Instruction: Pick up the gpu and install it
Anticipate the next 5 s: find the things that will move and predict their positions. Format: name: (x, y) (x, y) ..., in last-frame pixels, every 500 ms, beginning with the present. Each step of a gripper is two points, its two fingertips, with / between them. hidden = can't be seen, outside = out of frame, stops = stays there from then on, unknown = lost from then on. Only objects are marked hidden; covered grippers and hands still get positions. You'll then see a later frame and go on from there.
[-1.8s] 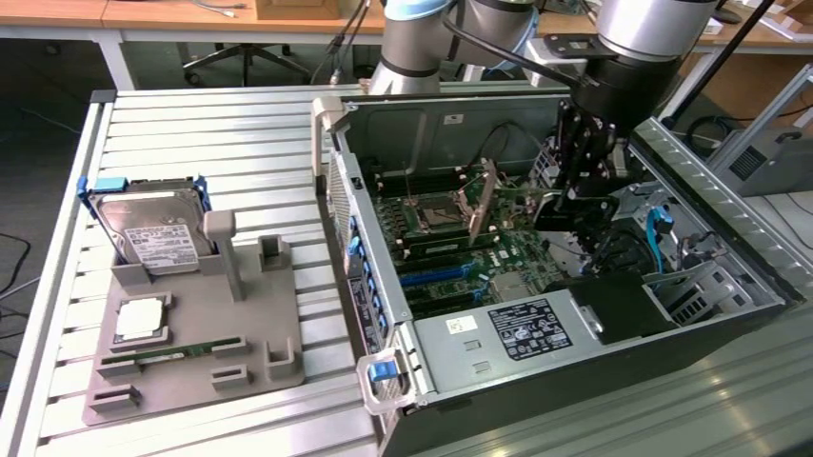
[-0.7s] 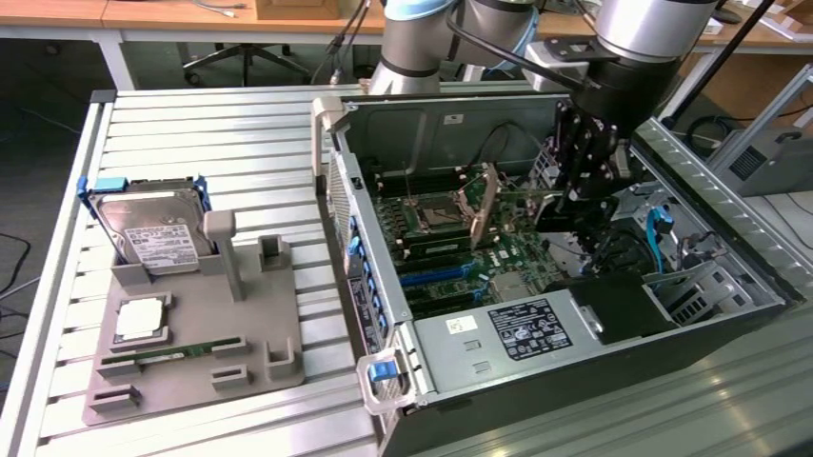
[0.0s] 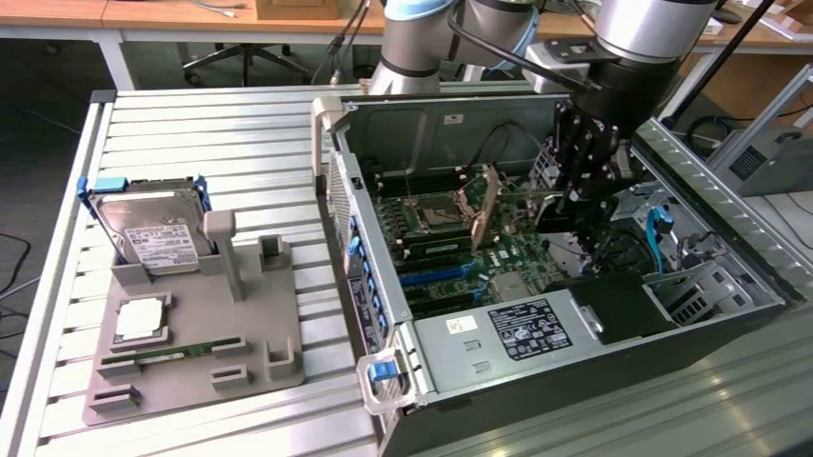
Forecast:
graphics card with metal bracket: (547, 211) (547, 212) (547, 212) (547, 213) (545, 210) (542, 208) (539, 207) (535, 207) stops
gripper: (559, 197)/(565, 208) (559, 198)/(566, 208) (560, 198)/(566, 209) (560, 198)/(566, 209) (559, 197)/(565, 207) (555, 193)/(562, 203) (552, 193)/(558, 204) (547, 194)/(553, 205) (546, 194)/(552, 205) stops

